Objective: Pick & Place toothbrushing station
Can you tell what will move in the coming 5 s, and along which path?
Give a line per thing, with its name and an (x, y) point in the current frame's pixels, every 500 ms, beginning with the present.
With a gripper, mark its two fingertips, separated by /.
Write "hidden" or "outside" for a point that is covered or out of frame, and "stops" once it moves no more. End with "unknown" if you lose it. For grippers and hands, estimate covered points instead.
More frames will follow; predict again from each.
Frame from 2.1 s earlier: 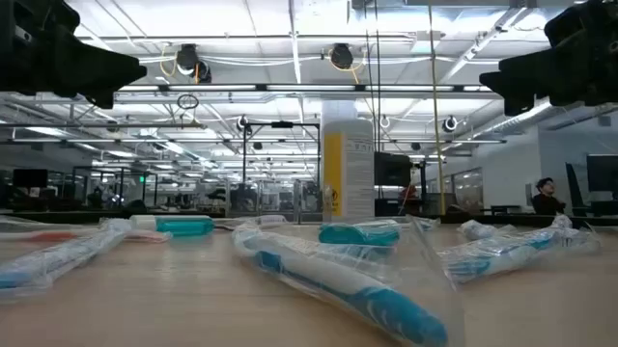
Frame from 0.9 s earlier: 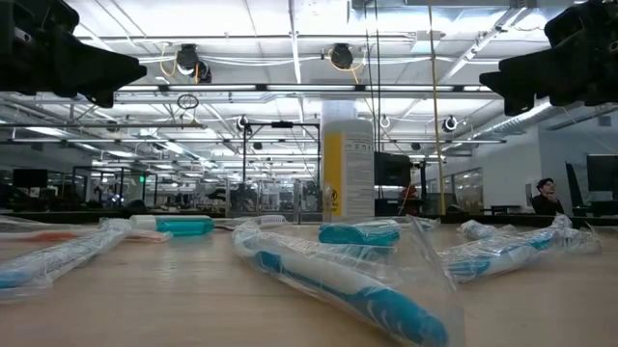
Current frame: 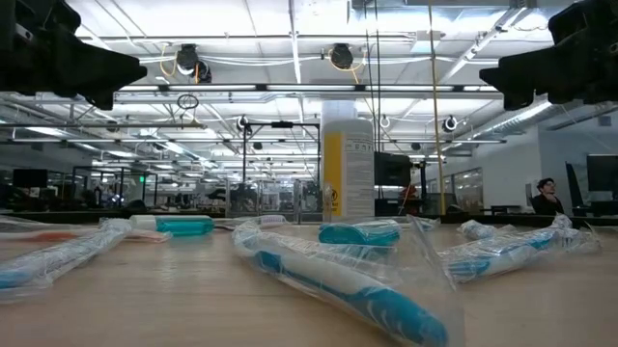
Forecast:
orange and white toothbrush: (83, 235) (83, 235) (83, 235) (83, 235) (83, 235) (83, 235) (83, 235) (76, 232) (81, 223) (114, 196) (180, 158)
robot's left gripper: (145, 69)/(137, 62) (149, 54)/(142, 44) (174, 69)/(171, 60) (168, 103)/(166, 95) (40, 170)/(35, 164) (6, 198)/(0, 198) (46, 211)/(35, 211) (31, 237)/(19, 238) (26, 237)/(23, 238) (91, 167)/(91, 167) (185, 100)/(185, 100)
robot's right gripper: (502, 68)/(485, 78) (503, 35)/(485, 49) (484, 14)/(474, 30) (433, 43)/(427, 59) (385, 86)/(383, 101) (378, 84)/(377, 99) (378, 84)/(377, 100) (378, 84)/(377, 100) (378, 84)/(377, 100) (372, 67)/(371, 84) (299, 52)/(303, 66)

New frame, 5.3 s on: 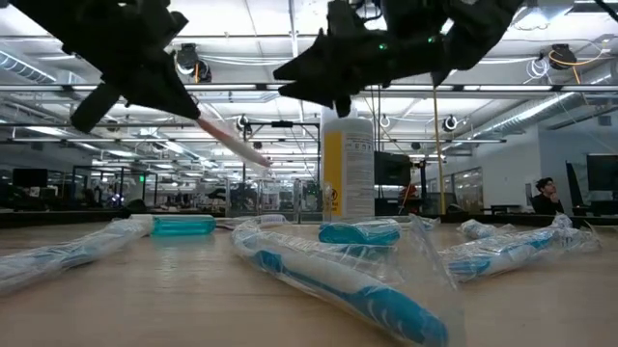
orange and white toothbrush: (220, 135) (267, 122) (282, 107) (286, 106) (286, 108) (287, 112) (285, 109) (280, 87) (275, 70) (275, 55) (275, 55)
robot's left gripper: (199, 114)/(199, 114) (244, 104)/(244, 104) (259, 91)/(259, 91) (261, 88)/(261, 89) (262, 89)/(262, 92) (263, 80)/(264, 91) (234, 29)/(238, 34) (202, 53)/(199, 54) (227, 58)/(222, 53) (237, 48)/(231, 40) (271, 42)/(268, 32)
robot's right gripper: (273, 76)/(278, 91) (263, 89)/(268, 105) (264, 93)/(268, 109) (265, 97)/(267, 108) (268, 107)/(268, 109) (269, 112)/(270, 114) (270, 115)/(271, 116) (263, 78)/(263, 79) (262, 72)/(262, 73) (261, 54)/(261, 57) (261, 53)/(261, 55)

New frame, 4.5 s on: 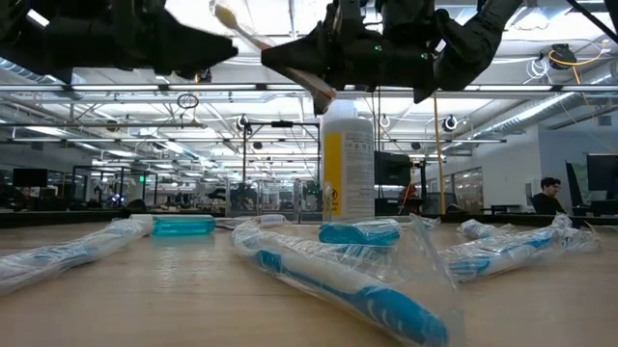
orange and white toothbrush: (275, 55) (275, 55) (276, 57) (274, 67) (258, 90) (241, 120) (238, 153) (233, 170) stops
robot's left gripper: (237, 48)/(231, 40) (271, 42)/(268, 32) (271, 45)/(271, 42) (271, 54)/(271, 53) (253, 76)/(253, 75) (240, 103)/(241, 102) (237, 143)/(238, 142) (235, 162)/(241, 160) (232, 135)/(240, 134) (228, 101)/(231, 96) (210, 132)/(208, 126)
robot's right gripper: (261, 54)/(261, 57) (261, 53)/(261, 55) (261, 54)/(261, 56) (261, 72)/(262, 80) (266, 106)/(270, 114) (270, 121)/(275, 128) (273, 129)/(278, 135) stops

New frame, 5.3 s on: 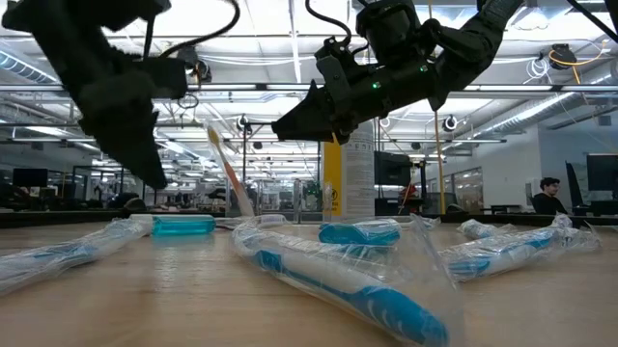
small teal mouthwash bottle: (175, 226) (174, 226) (173, 226) (182, 223) (208, 204) (245, 164) (271, 136) (277, 129) stops
robot's left gripper: (162, 187)/(165, 186) (145, 209)/(149, 212) (134, 227)/(137, 232) (150, 231)/(151, 235) (187, 205)/(185, 208) (239, 147)/(233, 154) (251, 128)/(242, 141) (265, 111)/(255, 126) stops
robot's right gripper: (273, 130)/(278, 135) (273, 130)/(278, 136) (273, 130)/(278, 135) (274, 134)/(279, 139) (271, 130)/(273, 131) (270, 119)/(269, 126) (272, 127)/(277, 141) (279, 136)/(280, 149) (279, 138)/(279, 145) (281, 142)/(282, 148) (281, 142)/(282, 149)

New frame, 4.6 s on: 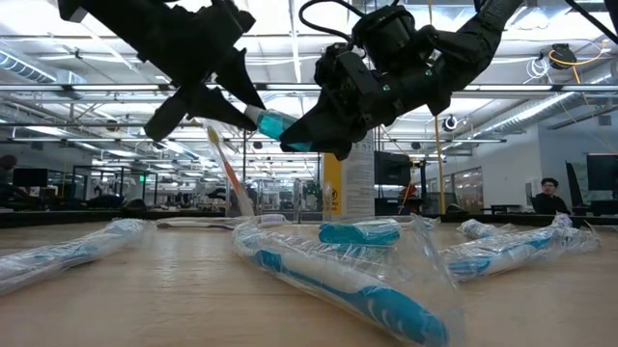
small teal mouthwash bottle: (280, 128) (281, 129) (281, 130) (277, 117) (270, 91) (267, 69) (268, 55) (268, 52) (268, 54) (267, 61) (264, 79)
robot's left gripper: (266, 111)/(257, 125) (264, 113)/(257, 126) (265, 110)/(257, 129) (252, 60)/(248, 80) (221, 10)/(214, 2) (225, 28)/(220, 12) (249, 56)/(245, 40) (281, 60)/(280, 43) (285, 65)/(284, 51) (285, 64)/(284, 58) (280, 86)/(280, 82)
robot's right gripper: (281, 142)/(282, 149) (281, 142)/(282, 149) (282, 144)/(282, 150) (281, 142)/(281, 147) (267, 107)/(267, 112) (260, 84)/(264, 88) (259, 68)/(262, 72) (259, 67)/(262, 71) (259, 67)/(262, 72) (259, 76)/(263, 82) (264, 108)/(273, 113)

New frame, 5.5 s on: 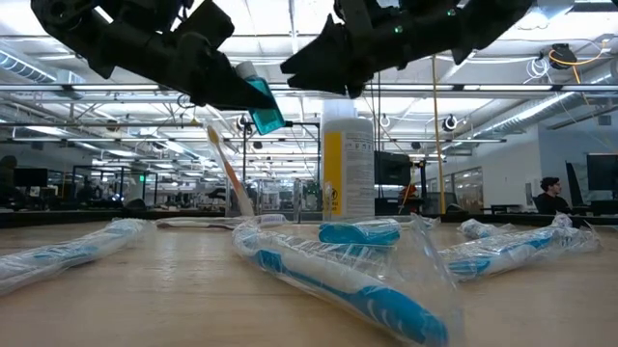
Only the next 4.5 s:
small teal mouthwash bottle: (261, 99) (263, 93) (264, 93) (260, 101) (259, 104) (262, 113) (276, 104) (285, 107) (287, 128) (289, 149)
robot's left gripper: (273, 106)/(272, 104) (277, 101)/(275, 98) (277, 101)/(276, 98) (273, 110)/(272, 108) (272, 111)/(271, 109) (269, 119)/(268, 117) (258, 135)/(258, 137) (230, 68)/(235, 74) (195, 28)/(204, 33) (194, 31)/(204, 36)
robot's right gripper: (281, 67)/(288, 80) (263, 52)/(270, 66) (240, 51)/(248, 67) (239, 74)/(247, 85) (242, 80)/(246, 86) (244, 85)/(248, 90) (264, 90)/(271, 92) (280, 99)/(287, 102) (282, 134)/(289, 136) (285, 137)/(292, 140)

